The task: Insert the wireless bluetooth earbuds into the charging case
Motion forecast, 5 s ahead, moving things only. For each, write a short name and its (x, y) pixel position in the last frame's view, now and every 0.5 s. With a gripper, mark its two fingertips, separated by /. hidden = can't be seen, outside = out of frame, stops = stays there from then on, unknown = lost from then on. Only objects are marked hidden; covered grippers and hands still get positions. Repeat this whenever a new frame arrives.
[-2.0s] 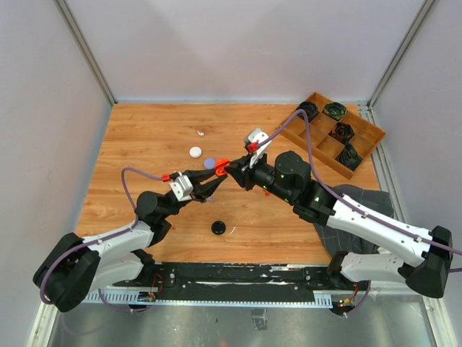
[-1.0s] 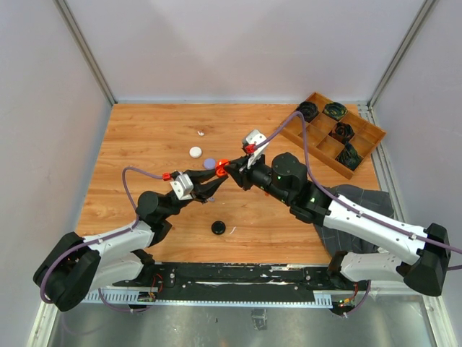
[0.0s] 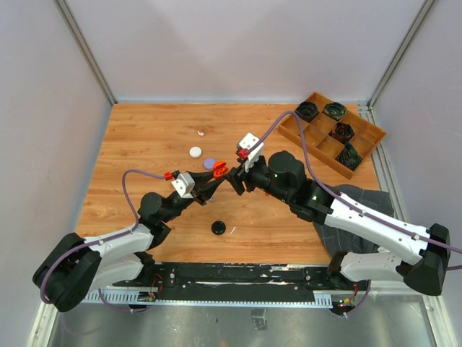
orange charging case: (220, 169) (215, 174) (212, 181) (212, 182) (213, 182) (213, 183) (213, 183) (214, 184) (215, 184) (218, 182) (222, 181)
orange earbud: (220, 171) (215, 176) (212, 183) (212, 184) (212, 184) (213, 185) (213, 185) (214, 186) (215, 186) (217, 184) (220, 184)
orange earbud: (267, 192) (267, 192) (267, 192) (267, 192) (267, 196) (269, 199) (269, 198) (269, 199) (267, 198) (259, 185) (247, 175)
robot's left gripper: (220, 172)/(224, 177) (215, 178)/(219, 182) (212, 184)/(216, 188) (211, 187)/(215, 190) (212, 186)/(216, 190) (213, 187)/(217, 190) (213, 187)/(217, 190) (213, 188)/(217, 191) (214, 188)/(218, 191) (217, 185)/(220, 189) (221, 184)/(224, 189)
robot's right gripper: (224, 174)/(237, 159) (250, 174)/(264, 161) (259, 190)/(272, 181) (254, 191)/(265, 185) (254, 201)/(263, 195) (260, 204)/(269, 198) (262, 199)/(270, 193) (264, 201)/(270, 197) (266, 200)/(269, 198) (260, 182)/(263, 180) (244, 167)/(246, 164)

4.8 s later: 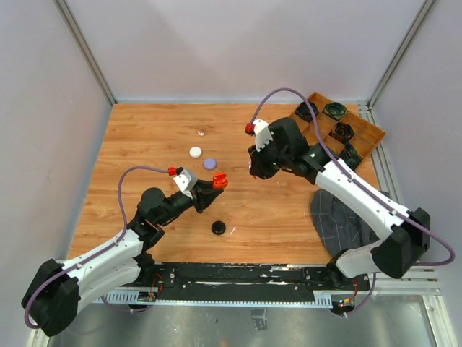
orange charging case: (220, 181) (223, 182) (223, 182) (222, 183) (221, 184) (221, 185) (222, 186) (225, 189) (227, 189) (225, 185) (213, 202)
orange earbud: (219, 183) (221, 185) (221, 185) (220, 186) (219, 186) (219, 187) (220, 189) (222, 191) (224, 193) hidden hidden
orange earbud: (254, 176) (234, 176) (225, 180) (221, 182) (219, 183) (220, 185) (223, 188) (228, 191) (230, 193) hidden hidden
robot's left gripper: (220, 184)/(223, 189) (223, 185)/(226, 191) (224, 185)/(226, 191) (224, 185)/(226, 191) (224, 184)/(226, 191) (224, 186)/(226, 192) (224, 187)/(226, 194) (226, 192)/(228, 198) (228, 193)/(229, 199) (226, 185)/(229, 189) (209, 207)/(213, 208)
robot's right gripper: (251, 172)/(253, 169) (232, 172)/(234, 168) (223, 179)/(224, 175) (220, 181)/(221, 177) (218, 181)/(219, 177) (218, 184)/(219, 178) (220, 188)/(223, 177) (230, 201)/(234, 174) (228, 213)/(227, 186) (233, 202)/(238, 174) (241, 198)/(254, 175)

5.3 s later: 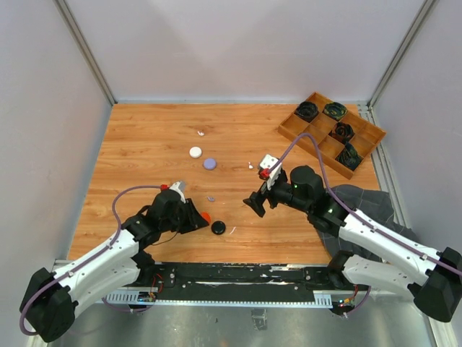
orange charging case: (204, 218) (205, 226) stops
white charging case: (196, 152) (196, 152) (196, 152) (196, 152) (196, 152) (195, 153) (193, 158) (207, 165) (226, 172) (235, 174) (240, 174)
robot's left gripper: (203, 224)/(208, 223) (205, 232)/(210, 230) (195, 233)/(209, 226) (176, 203)/(196, 193) (182, 158)/(202, 154) (186, 150)/(203, 148) (187, 154)/(199, 152) (196, 159)/(206, 155) (223, 168)/(232, 163) (234, 171)/(241, 164) (237, 174)/(242, 167)
robot's right gripper: (244, 200)/(258, 177) (244, 198)/(260, 175) (246, 197)/(261, 174) (249, 193)/(267, 171) (252, 191)/(272, 170) (253, 190)/(273, 170) (253, 190)/(273, 170) (250, 190)/(270, 171) (240, 188)/(259, 171) (237, 184)/(254, 171) (237, 179)/(249, 171)

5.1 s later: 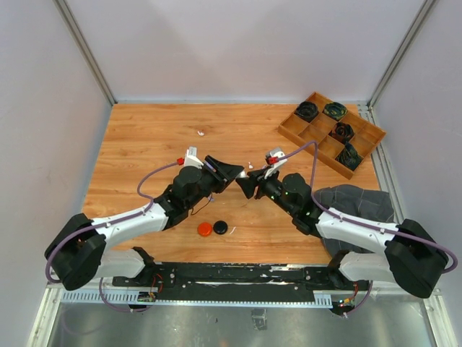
white charging case: (241, 174) (241, 175) (243, 179) (246, 189) (244, 192) (242, 195) (241, 195) (240, 194) (239, 194) (235, 187) (230, 179)
robot's left gripper: (237, 173)/(242, 166) (229, 177)/(238, 170) (226, 170)/(240, 182) (232, 183)/(237, 199) (240, 193)/(241, 203) (240, 195)/(241, 201) (239, 194)/(239, 200) (237, 194)/(237, 200) (235, 196)/(236, 202) (231, 188)/(233, 193) (230, 184)/(232, 189)
robot's right gripper: (237, 178)/(247, 172) (240, 182)/(243, 180) (244, 181)/(247, 177) (249, 194)/(250, 188) (245, 198)/(245, 193) (244, 199)/(245, 194) (242, 199)/(242, 184) (242, 196)/(244, 178) (241, 188)/(247, 169) (248, 182)/(259, 163) (242, 193)/(249, 175)

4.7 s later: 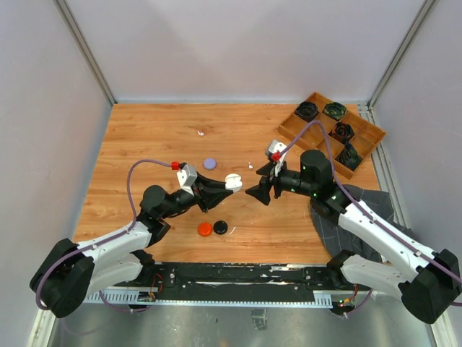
white charging case: (233, 182) (227, 176) (213, 171) (212, 172) (212, 173) (212, 174) (210, 175) stops
white earbud: (250, 166) (250, 166) hidden hidden hidden hidden hidden (251, 207) stops
robot's left gripper: (230, 185)/(233, 190) (225, 179)/(228, 184) (210, 174)/(214, 177) (209, 175)/(213, 178) (210, 177)/(214, 180) (210, 178)/(213, 181) (207, 179)/(211, 182) stops
robot's right gripper: (246, 190)/(256, 172) (240, 188)/(249, 172) (243, 165)/(256, 156) (245, 163)/(254, 158) (247, 165)/(251, 163) (248, 177)/(249, 176) (247, 206)/(250, 202) (254, 207)/(260, 198) (256, 199)/(264, 190) (249, 202)/(261, 195) (249, 205)/(257, 201)

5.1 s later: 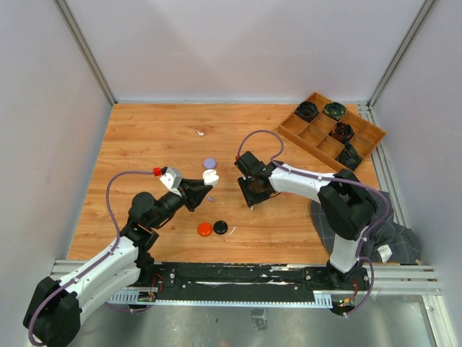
white charging case: (211, 178) (211, 178) (213, 179) (215, 184) (215, 188) (215, 189) (215, 189) (216, 190) (218, 190) (220, 190) (222, 191)
white earbud: (251, 207) (251, 207) hidden (227, 184) (222, 186) (215, 189) (213, 191) (214, 192) (216, 192) (218, 193) (220, 193)
robot's left gripper: (208, 181)/(211, 184) (208, 182)/(212, 185) (210, 181)/(213, 185) (211, 186)/(214, 190) (213, 191)/(215, 197) (213, 192)/(216, 198) (213, 192)/(216, 198) (213, 192)/(215, 198) (215, 193)/(217, 198) (217, 192)/(219, 198) (220, 193)/(221, 199)
robot's right gripper: (249, 205)/(256, 202) (249, 204)/(252, 203) (248, 188)/(251, 187) (237, 182)/(240, 179) (220, 183)/(223, 179) (211, 187)/(213, 184) (211, 190)/(214, 186) (210, 194)/(214, 186) (226, 193)/(235, 173) (233, 205)/(237, 184) (227, 201)/(228, 188)

